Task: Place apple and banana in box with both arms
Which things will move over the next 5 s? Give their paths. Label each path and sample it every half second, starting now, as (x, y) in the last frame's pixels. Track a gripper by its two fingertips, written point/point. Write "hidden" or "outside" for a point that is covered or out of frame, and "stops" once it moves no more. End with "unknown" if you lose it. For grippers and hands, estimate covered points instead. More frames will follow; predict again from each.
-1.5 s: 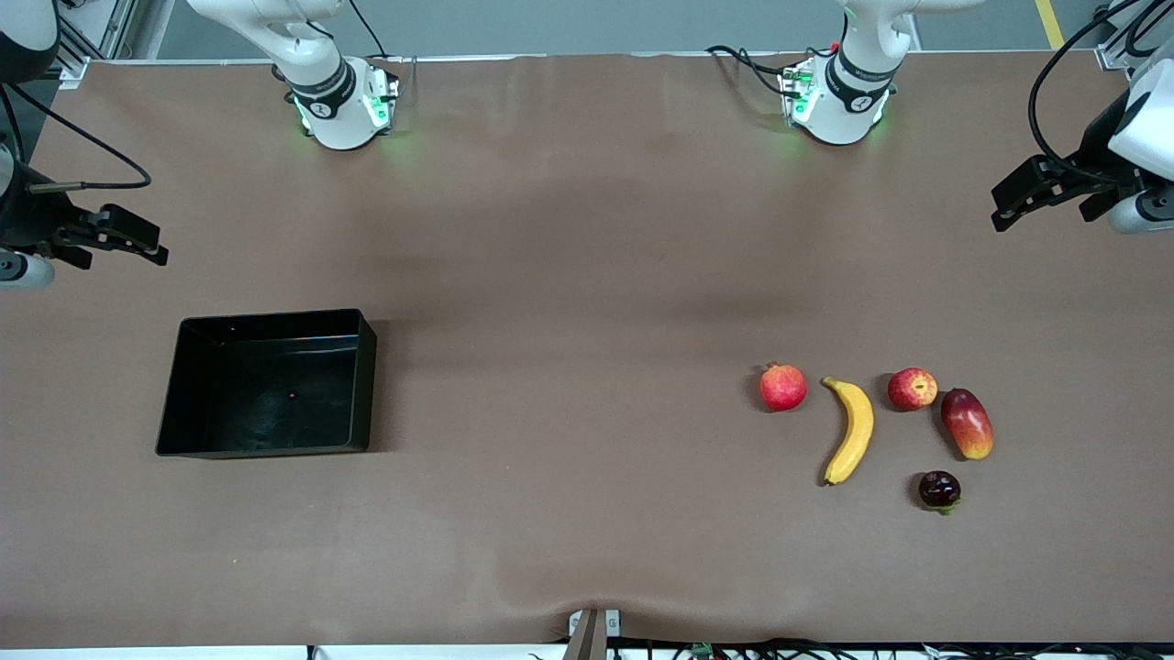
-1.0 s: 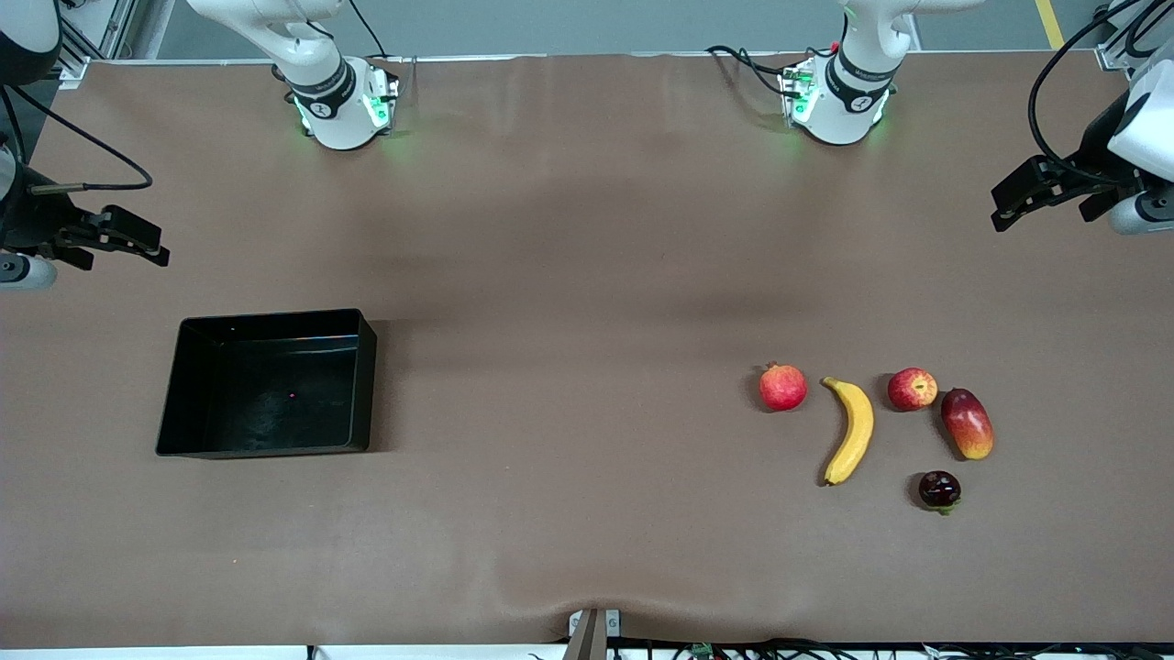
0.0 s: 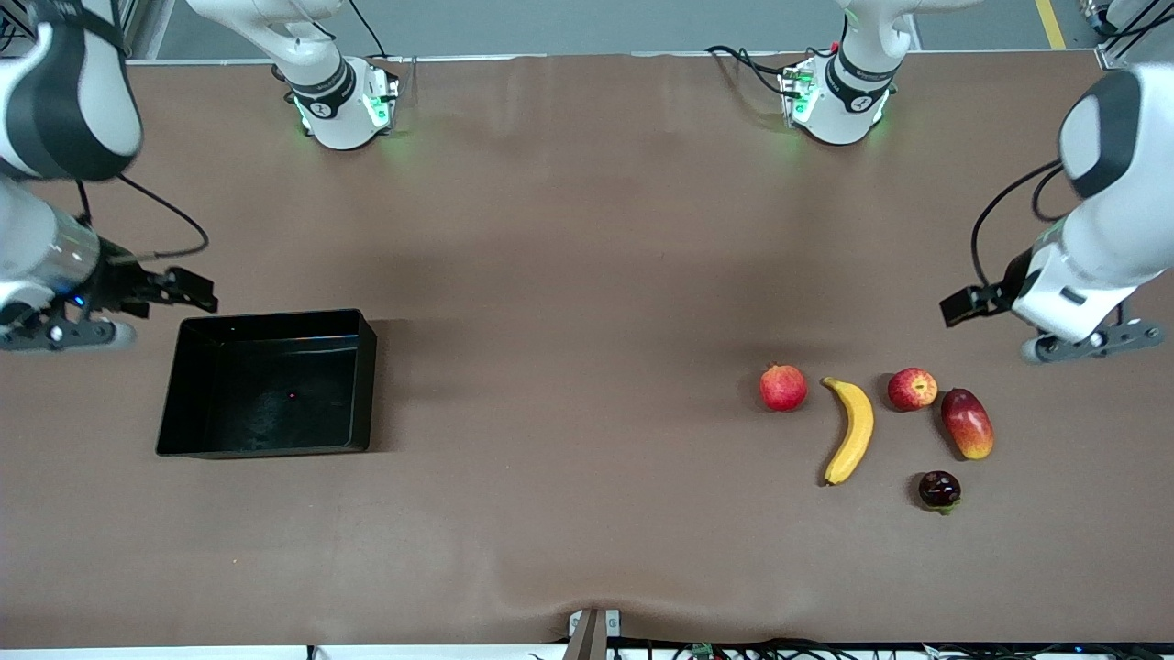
black box: (268, 383) (268, 383) (268, 383) (268, 383) (268, 383) (271, 383) (272, 369) (342, 358) (422, 348) (529, 343) (592, 351)
red apple: (912, 389) (912, 389) (912, 389) (912, 389) (912, 389) (913, 397) (925, 404) (950, 396) (975, 384) (935, 361) (837, 323)
robot's left gripper: (949, 322)/(1014, 311) (927, 370)/(982, 358) (896, 391)/(944, 380) (894, 388)/(941, 376) (890, 390)/(932, 380) (892, 396)/(928, 388) (903, 404)/(942, 398) (927, 399)/(972, 393) (947, 382)/(995, 375) (908, 359)/(955, 352) (814, 321)/(858, 309)
robot's right gripper: (151, 314)/(214, 308) (184, 367)/(241, 355) (156, 385)/(212, 376) (142, 398)/(193, 389) (159, 399)/(206, 389) (185, 399)/(204, 394) (172, 407)/(175, 406) (270, 393)/(273, 393) (319, 362)/(322, 362) (429, 344)/(432, 344) (505, 335)/(508, 336)

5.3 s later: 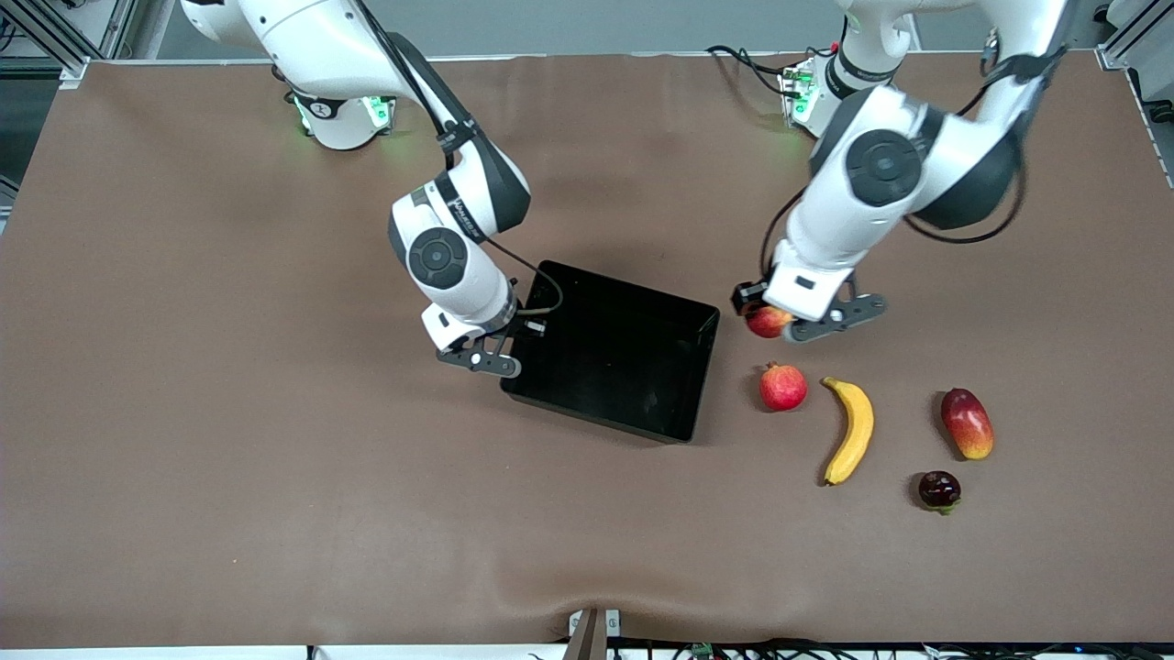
red apple: (769, 315) (704, 330) (680, 343) (670, 350) hidden (670, 350) stops
yellow banana: (851, 431) (851, 431) (851, 431) (851, 431) (851, 431) (851, 431) (851, 431) (851, 431) (856, 433) (777, 387) (664, 355)
robot's left gripper: (746, 314)/(787, 300) (681, 331)/(714, 313) (653, 343)/(684, 325) (651, 355)/(682, 336) (668, 371)/(712, 342) (802, 400)/(856, 379) (829, 402)/(872, 401) (844, 416)/(881, 418) (859, 419)/(882, 420) (771, 368)/(796, 365) (625, 322)/(647, 316)
robot's right gripper: (521, 335)/(525, 336) (500, 336)/(534, 344) (419, 397)/(463, 417) (329, 447)/(374, 461) (265, 452)/(315, 459) (140, 409)/(198, 411) (156, 398)/(216, 397) (131, 337)/(193, 335) (109, 288)/(173, 286) (83, 280)/(151, 278) (63, 257)/(134, 255)

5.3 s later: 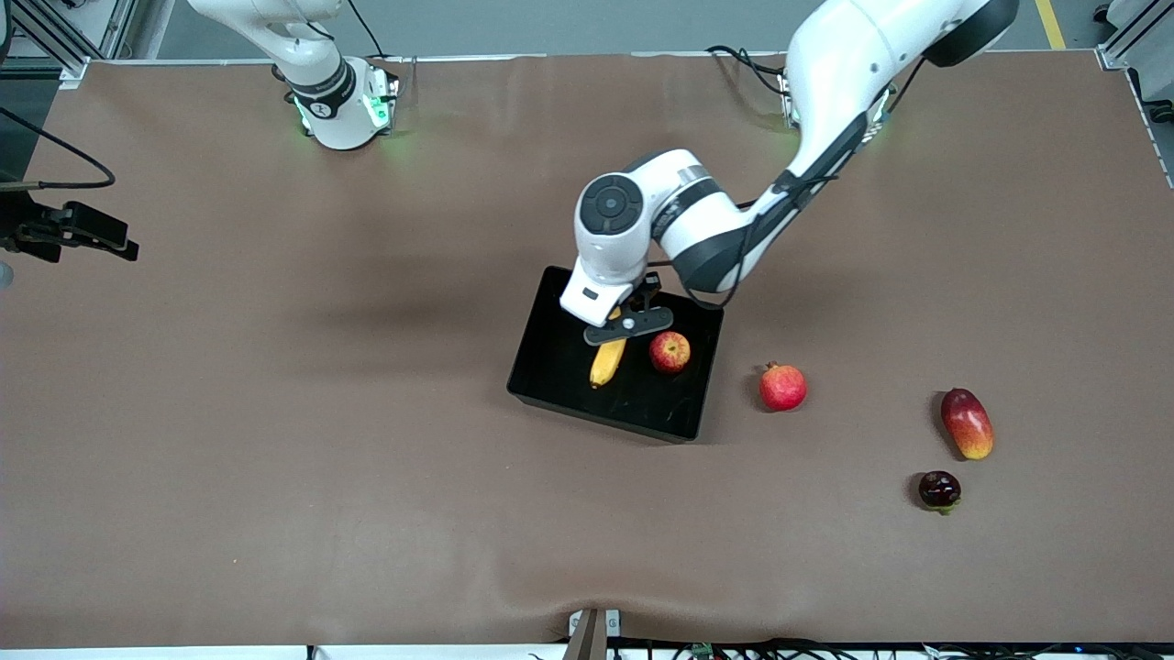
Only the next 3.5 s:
robot's left gripper: (605, 313)/(626, 308) (590, 323)/(610, 318) (590, 333)/(609, 328) (591, 358)/(636, 345) (741, 354)/(801, 323) (935, 296)/(1013, 275) (1004, 242)/(1089, 228) (1023, 201)/(1107, 189)

